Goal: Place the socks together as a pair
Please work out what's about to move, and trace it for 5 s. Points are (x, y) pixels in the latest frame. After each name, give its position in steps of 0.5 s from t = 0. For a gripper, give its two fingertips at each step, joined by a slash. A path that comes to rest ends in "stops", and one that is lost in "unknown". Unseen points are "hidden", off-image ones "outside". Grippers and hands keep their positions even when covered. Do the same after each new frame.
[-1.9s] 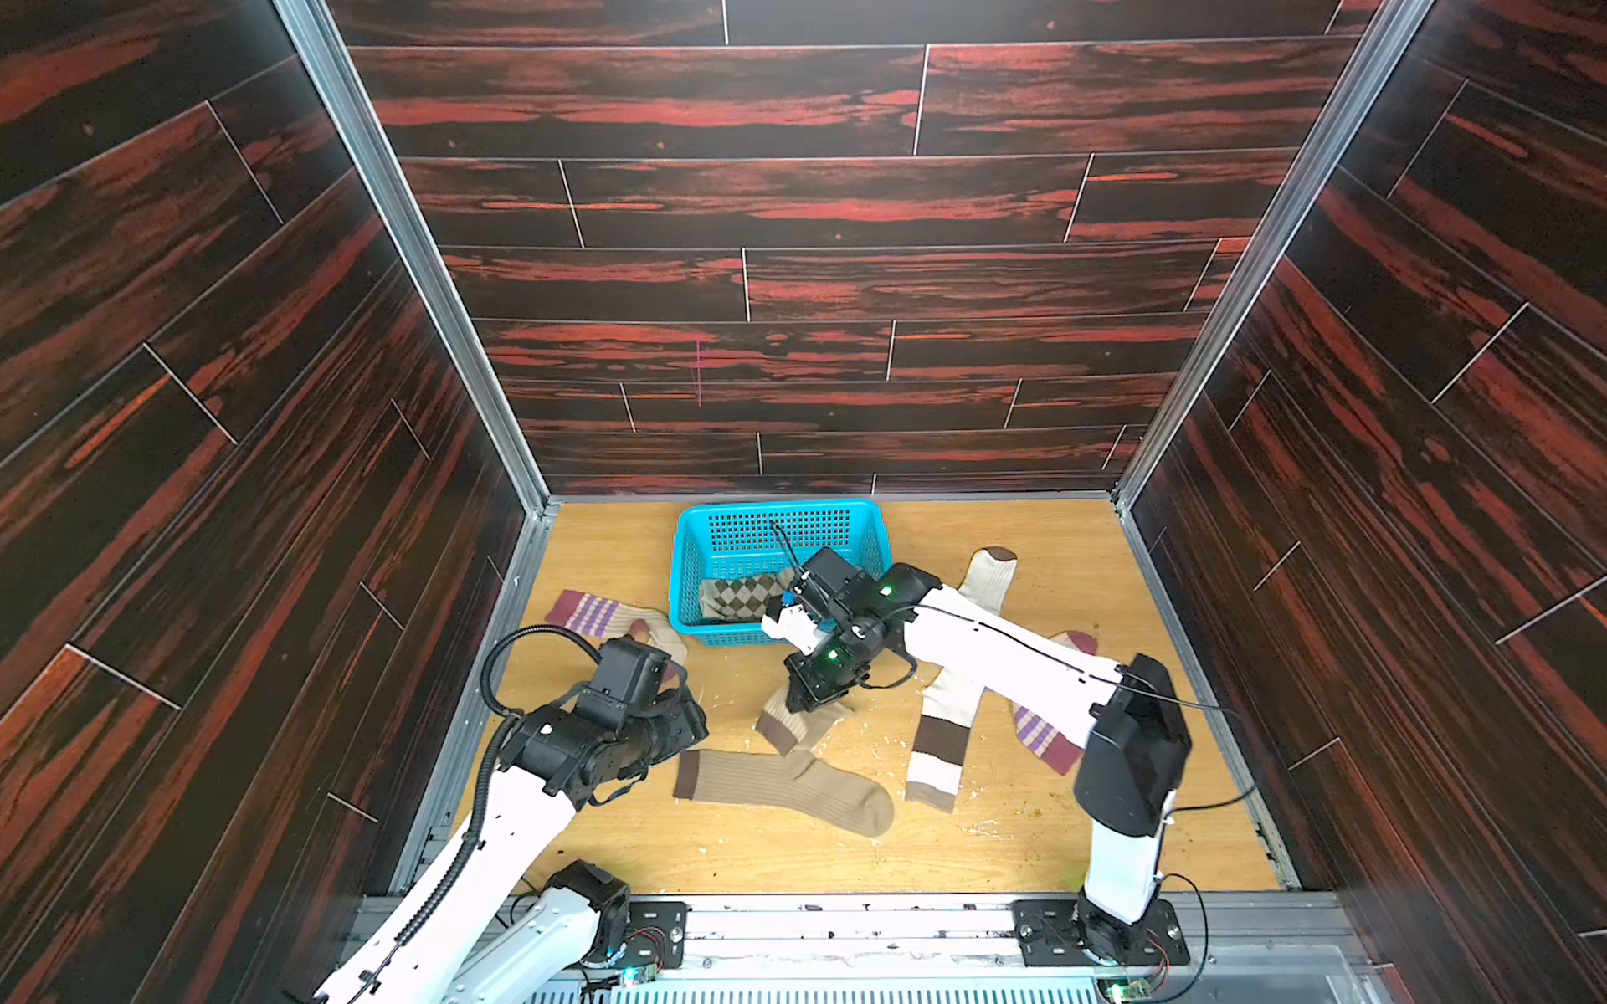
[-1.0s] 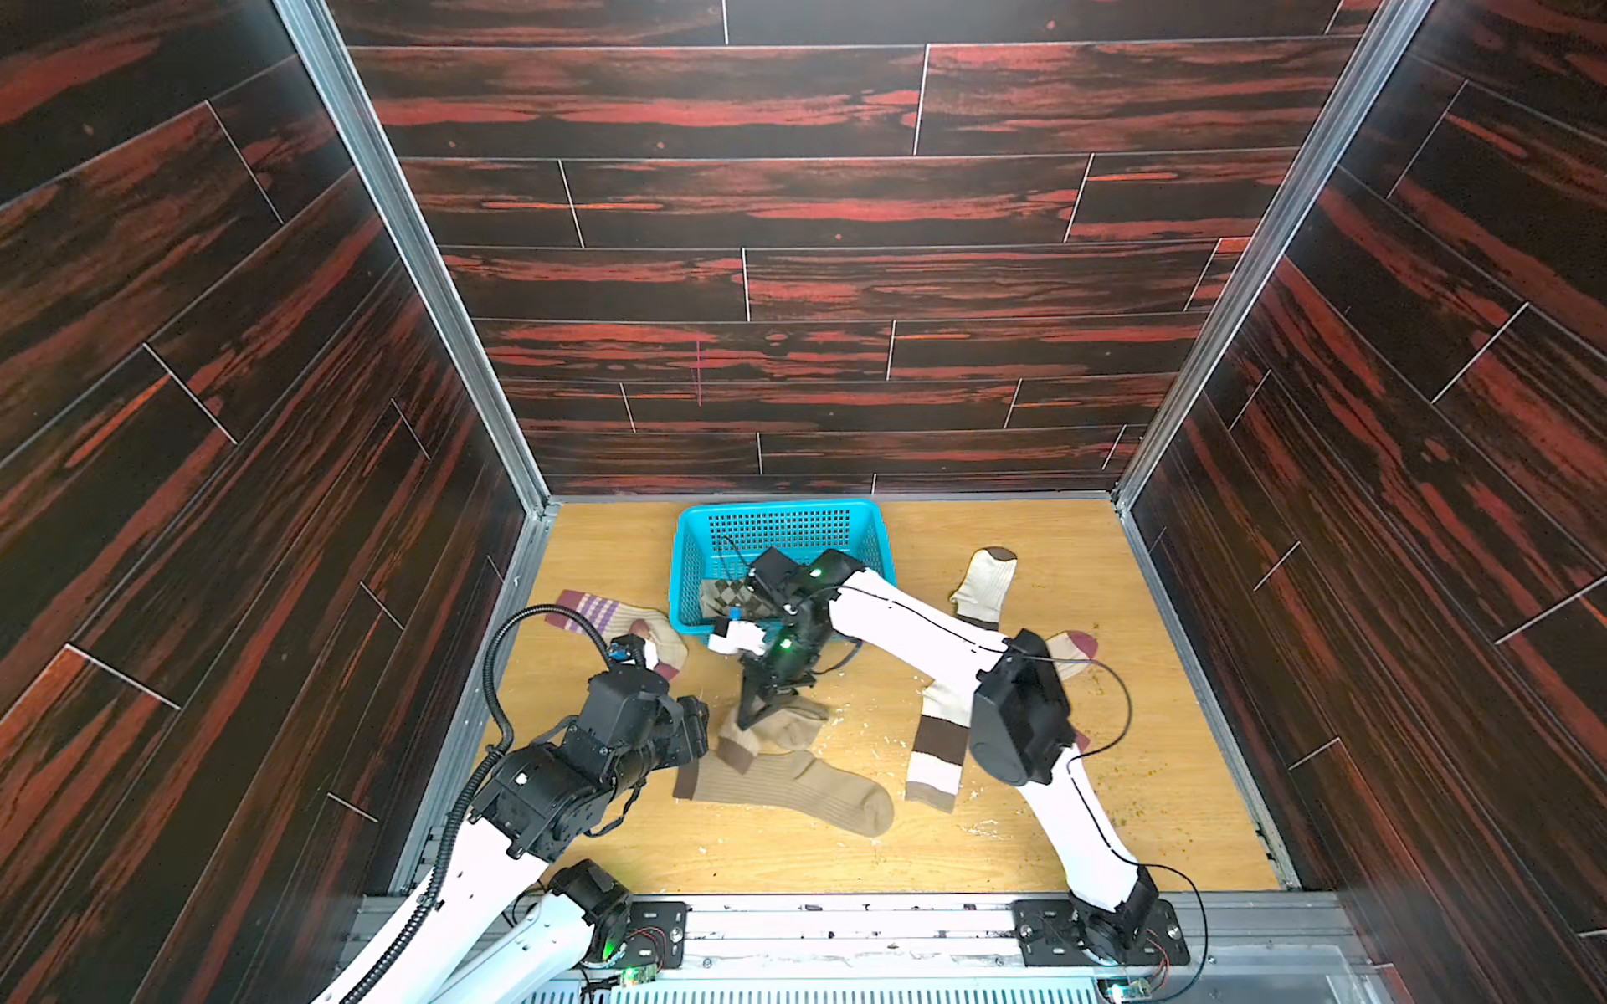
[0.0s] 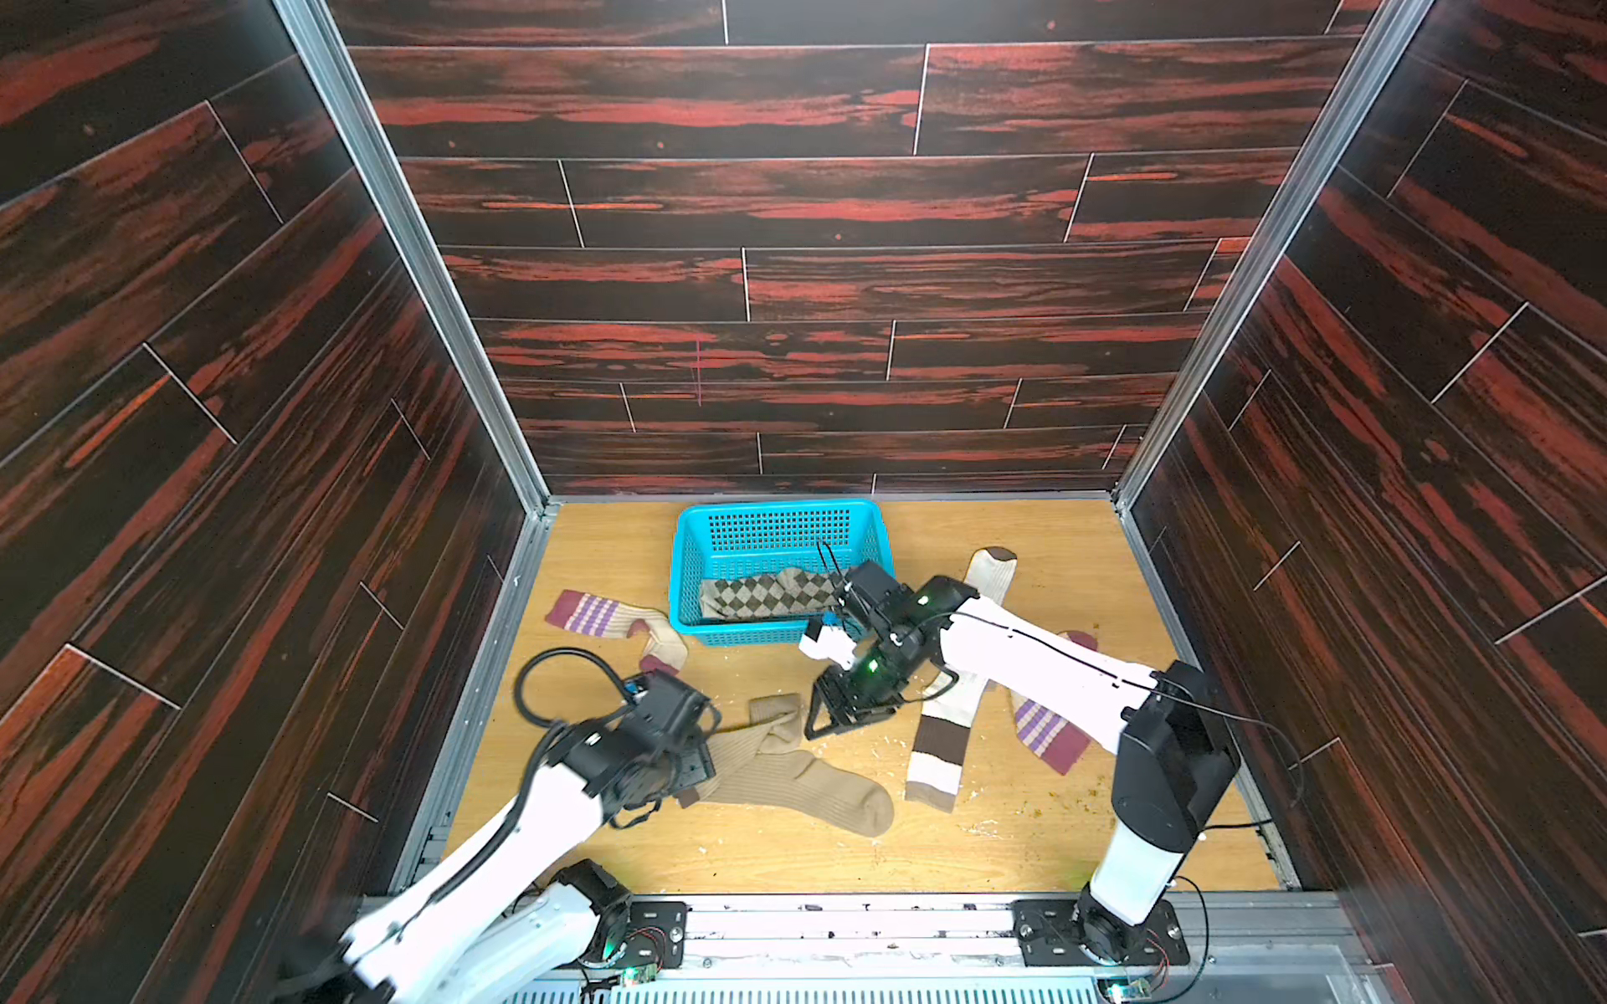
tan ribbed sock: (746, 745) (746, 745) (746, 745) (746, 745) (744, 745) (745, 743) (761, 747) (786, 750) (804, 743) stops
robot's left gripper: (656, 777)/(702, 758) (675, 795)/(705, 785) (687, 784)/(696, 781) (707, 735)/(734, 723) (696, 731)/(715, 721) (679, 783)/(692, 774) (678, 774)/(693, 765) (713, 733)/(728, 726) (720, 724)/(742, 715) (698, 749)/(733, 731) (702, 759)/(728, 745)
robot's right gripper: (807, 736)/(833, 732) (810, 751)/(835, 747) (807, 756)/(831, 753) (802, 752)/(824, 749) (786, 730)/(809, 728) (791, 729)/(792, 729) (814, 746)/(814, 746) (860, 772)/(860, 772) (878, 747)/(881, 747) (894, 731)/(921, 734) (897, 758)/(926, 761)

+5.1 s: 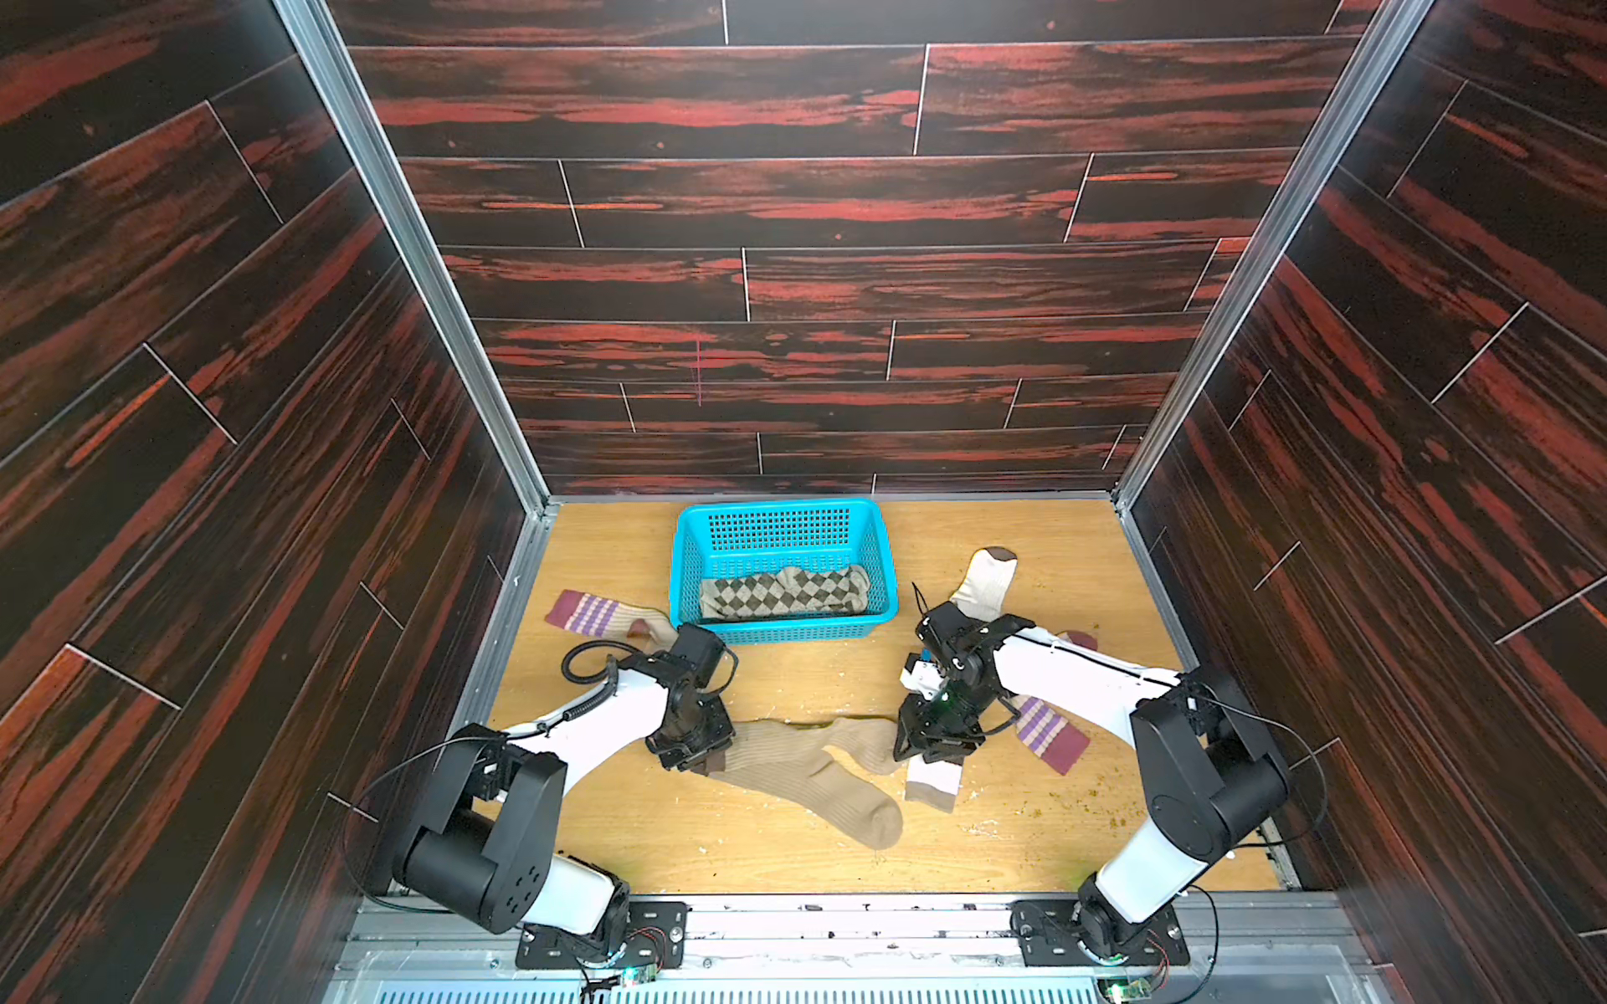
tan ribbed sock: (806, 743) (803, 732) (801, 722) (801, 719) (801, 718) (801, 718) (801, 722) (786, 715) (784, 742) (788, 759) (787, 767)
robot's left gripper: (704, 758)/(723, 747) (714, 749)/(724, 743) (701, 735)/(709, 730) (691, 756)/(718, 736) (696, 750)/(722, 729) (708, 748)/(726, 732) (721, 732)/(722, 731) (694, 706)/(695, 705) (704, 709)/(705, 709) (702, 732)/(704, 731) (676, 757)/(711, 743)
robot's right gripper: (896, 758)/(924, 761) (887, 758)/(916, 765) (877, 730)/(905, 737) (877, 744)/(904, 752) (886, 733)/(887, 733) (886, 733)/(886, 733) (885, 732)/(886, 732) (886, 733)/(886, 733) (877, 781)/(878, 781) (886, 807)/(886, 807) (869, 834)/(904, 828)

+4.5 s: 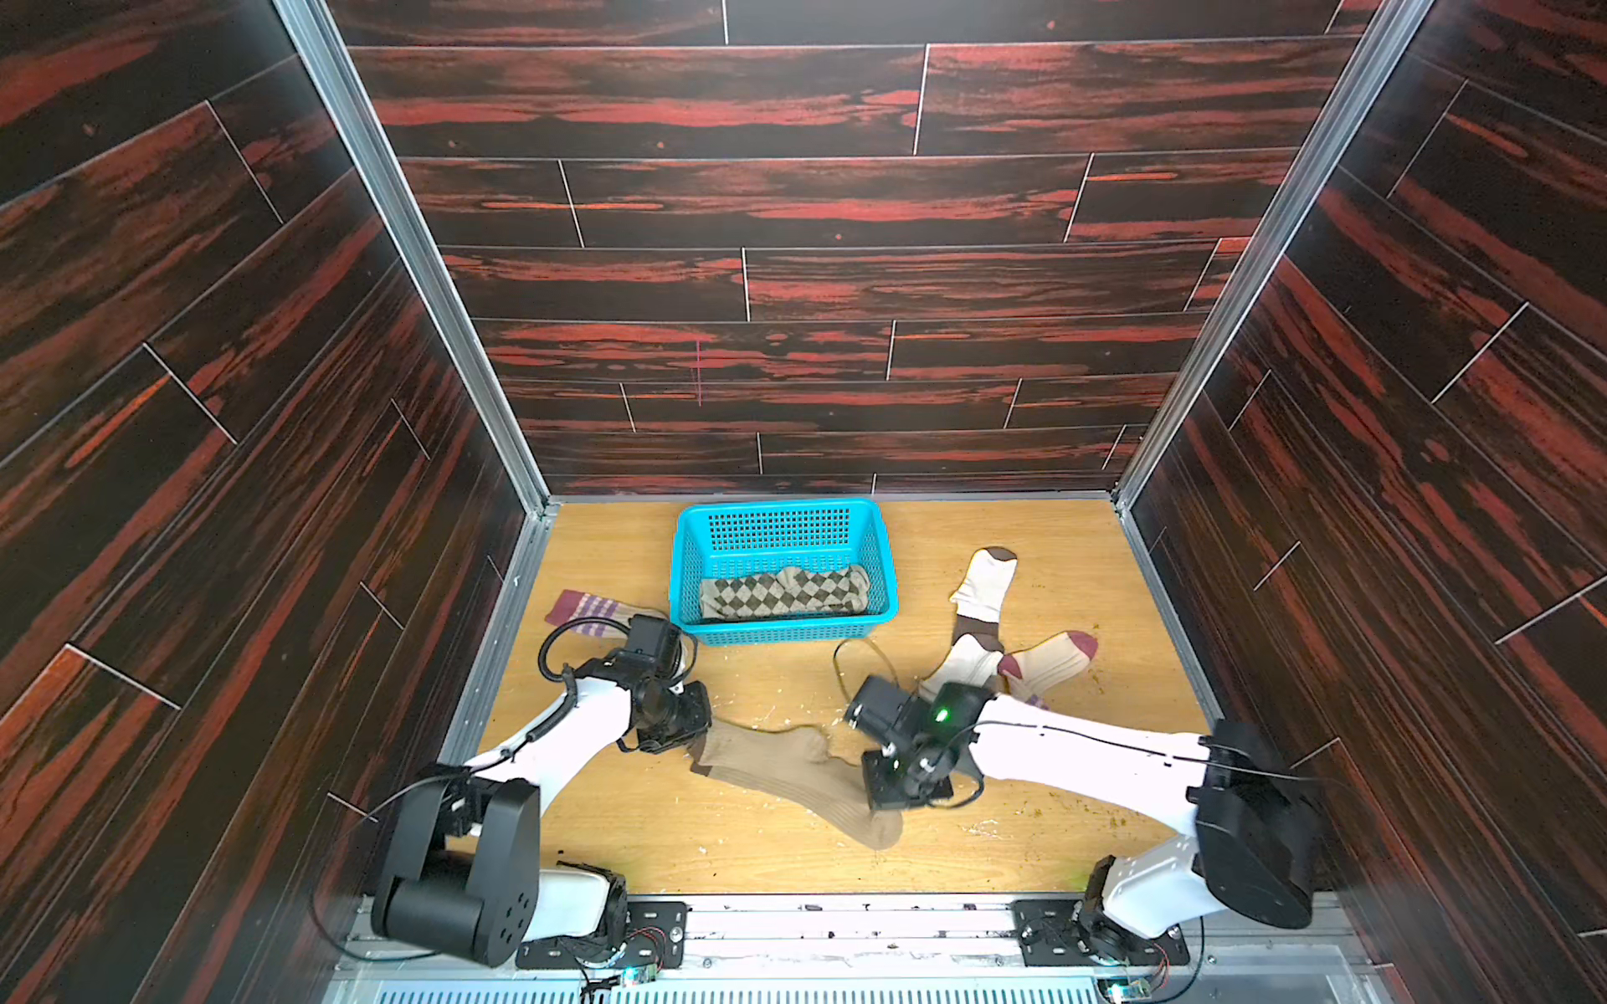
tan ribbed sock: (788, 758) (787, 767) (786, 776) (787, 776) (790, 778) (791, 772) (777, 652) (775, 594) (778, 578) (783, 585) (788, 590)
tan ribbed sock: (801, 783) (801, 783) (801, 783) (801, 783) (801, 783) (797, 779) (780, 660) (777, 601) (781, 585) (786, 590) (790, 593)
robot's left gripper: (703, 729)/(704, 729) (677, 757)/(710, 744) (673, 754)/(716, 735) (684, 758)/(721, 746) (700, 758)/(712, 755) (709, 756)/(713, 755) (706, 636)/(709, 634) (697, 580)/(701, 578) (697, 588)/(700, 586) (700, 596)/(718, 588) (693, 594)/(718, 580)
robot's right gripper: (885, 800)/(885, 800) (870, 834)/(904, 829) (854, 840)/(897, 836) (854, 835)/(893, 833) (863, 836)/(904, 835) (872, 826)/(874, 826) (847, 689)/(849, 689) (852, 559)/(853, 559) (857, 566)/(858, 566) (849, 573)/(856, 574) (843, 570)/(868, 575)

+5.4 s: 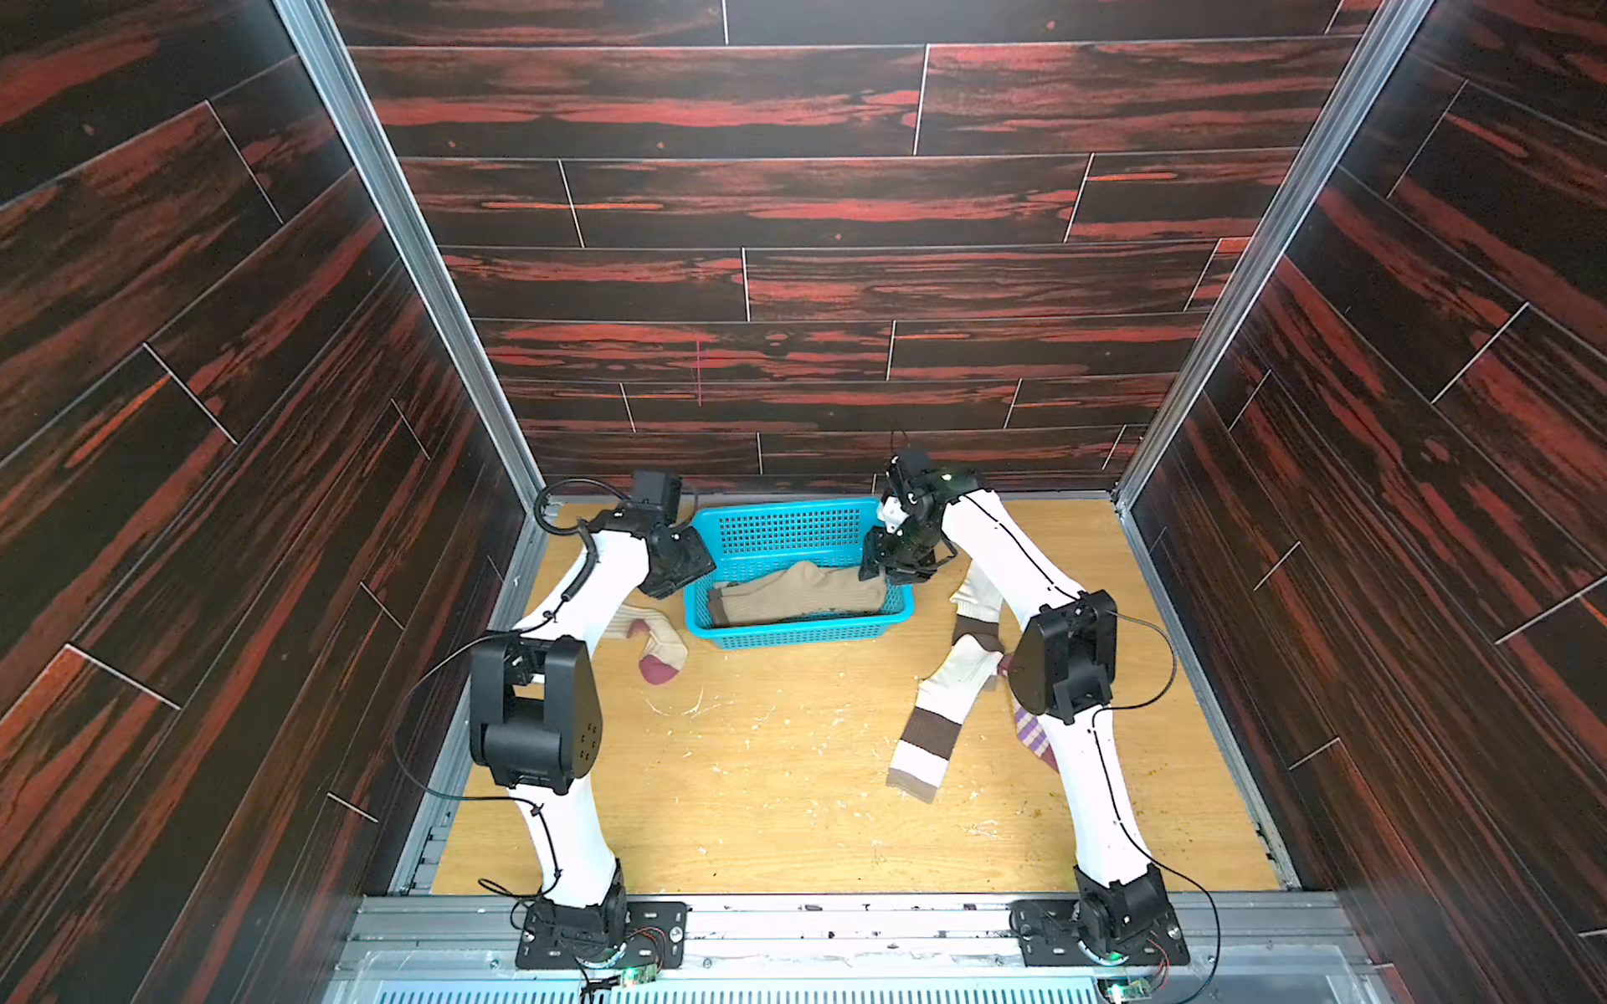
white and brown sock: (942, 713) (942, 713) (942, 713) (939, 710) (855, 718) (836, 705) (839, 704) (841, 703) (799, 718) stops
white and brown sock: (979, 610) (979, 610) (979, 610) (979, 610) (959, 627) (959, 627) (959, 627) (959, 627) (954, 638) (957, 678) (905, 760)
robot's left gripper: (678, 580)/(706, 564) (669, 545)/(706, 524) (680, 638)/(724, 624) (662, 688)/(706, 672) (642, 697)/(688, 681) (648, 704)/(693, 688) (729, 737)/(767, 726) (744, 752)/(773, 741) (706, 759)/(738, 746) (704, 727)/(749, 707) (689, 728)/(734, 704)
robot's right gripper: (864, 575)/(893, 580) (893, 531)/(929, 537) (927, 745)/(954, 742) (902, 779)/(907, 779) (779, 765)/(784, 763) (793, 745)/(817, 741) (933, 676)/(960, 682) (933, 675)/(952, 684) (946, 689)/(946, 689) (921, 699)/(921, 699) (840, 798)/(841, 798)

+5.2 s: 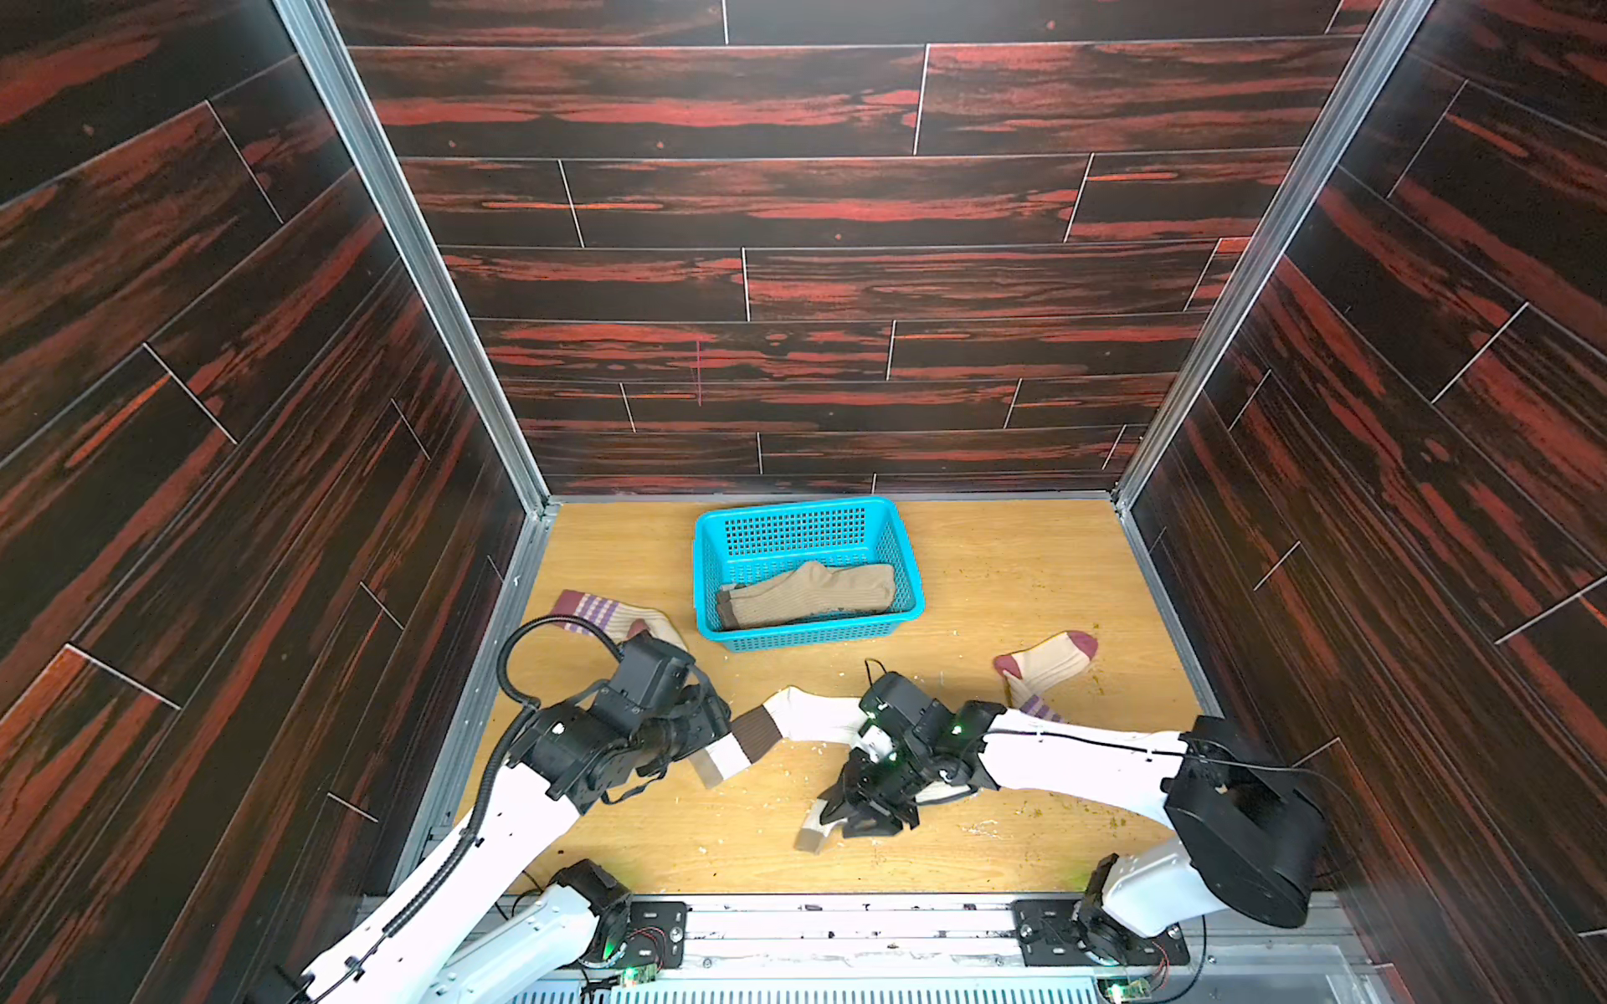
white and brown sock: (884, 793) (887, 793) (889, 793) (891, 793) (890, 792) (889, 791) (852, 759) (816, 728) (799, 720) (797, 727) (794, 734)
robot's left gripper: (684, 736)/(729, 712) (730, 789)/(778, 770) (770, 833)/(804, 814) (781, 848)/(812, 829) (794, 842)/(820, 827) (802, 832)/(803, 831) (741, 757)/(743, 756) (686, 757)/(687, 755) (697, 752)/(698, 751) (686, 774)/(697, 766) (675, 780)/(712, 753)
robot's right gripper: (822, 821)/(843, 834) (909, 799)/(942, 813) (958, 740)/(990, 749) (956, 743)/(985, 752) (958, 758)/(980, 767) (968, 768)/(968, 769) (927, 707)/(928, 708) (880, 685)/(881, 685) (870, 689)/(870, 689) (869, 705)/(878, 709) (865, 709)/(893, 718)

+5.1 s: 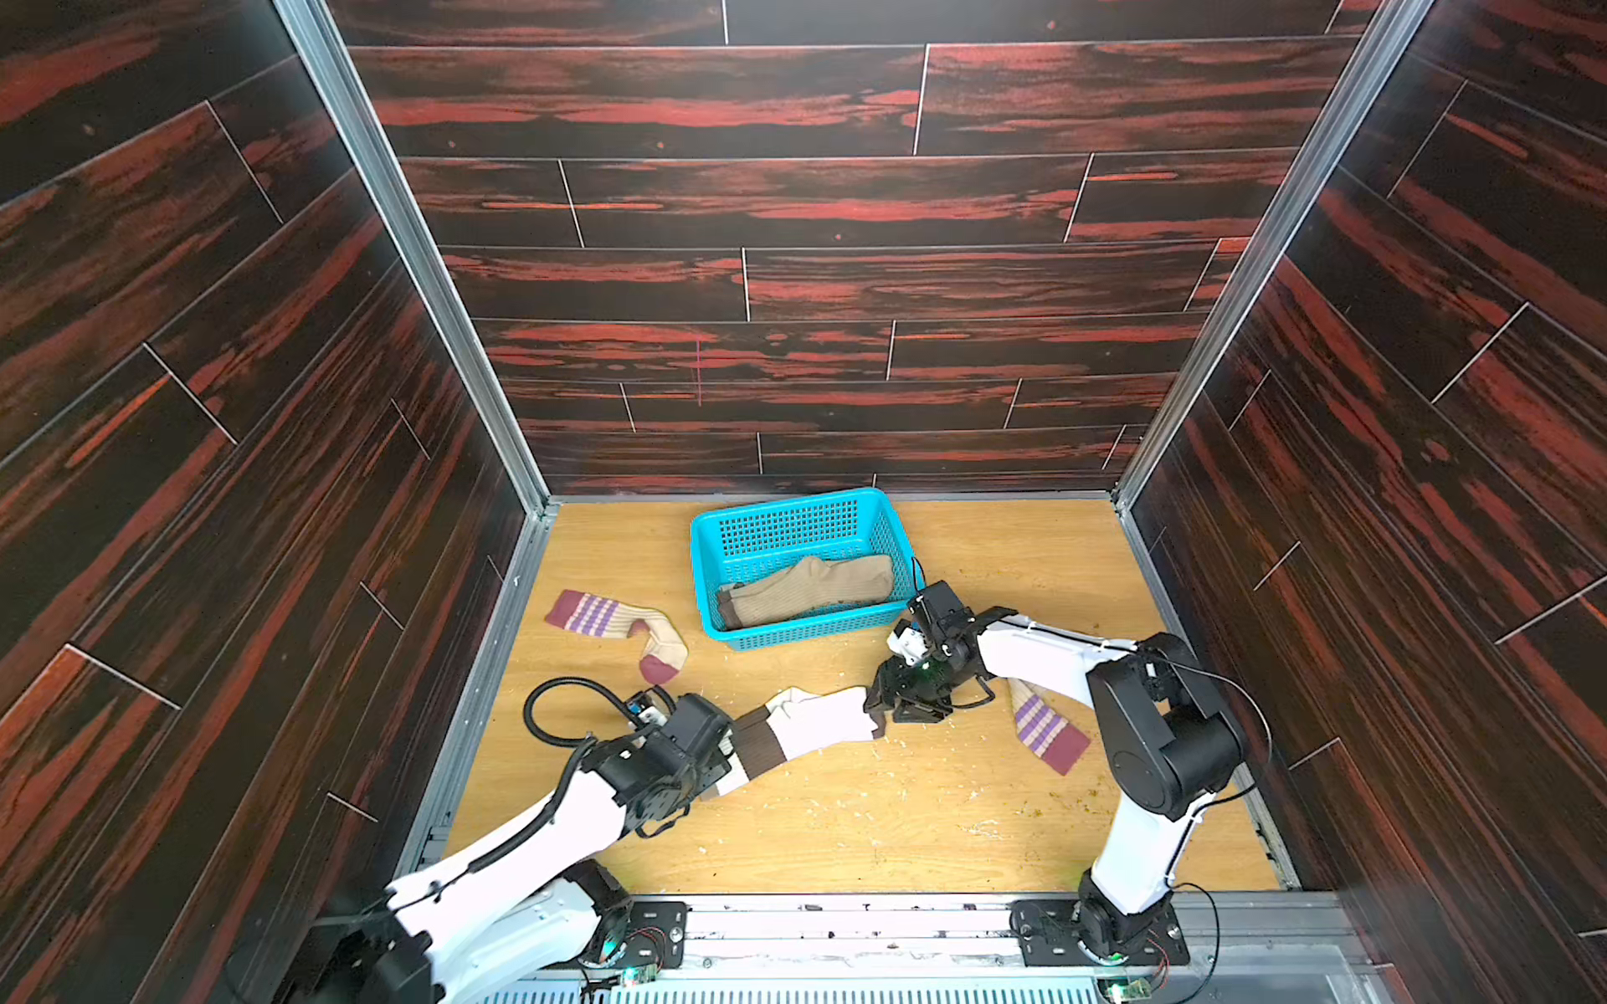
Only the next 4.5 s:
white and brown sock: (788, 728) (792, 728) (796, 728) (800, 697) (800, 607) (795, 547) (805, 569) stops
white and brown sock: (794, 735) (797, 734) (801, 733) (805, 701) (805, 610) (798, 550) (808, 571) stops
robot's left gripper: (677, 781)/(713, 755) (687, 777)/(722, 757) (712, 758)/(718, 755) (724, 710)/(730, 707) (723, 608)/(729, 604) (725, 551)/(730, 548) (740, 590)/(745, 587) (725, 587)/(758, 572) (681, 530)/(739, 499) (700, 661)/(766, 643)
robot's right gripper: (865, 709)/(893, 718) (865, 711)/(889, 719) (874, 721)/(878, 723) (878, 699)/(878, 699) (863, 586)/(864, 586) (856, 520)/(856, 520) (873, 559)/(875, 560) (873, 558)/(900, 568) (1007, 608)/(1044, 629) (1046, 707)/(1080, 738)

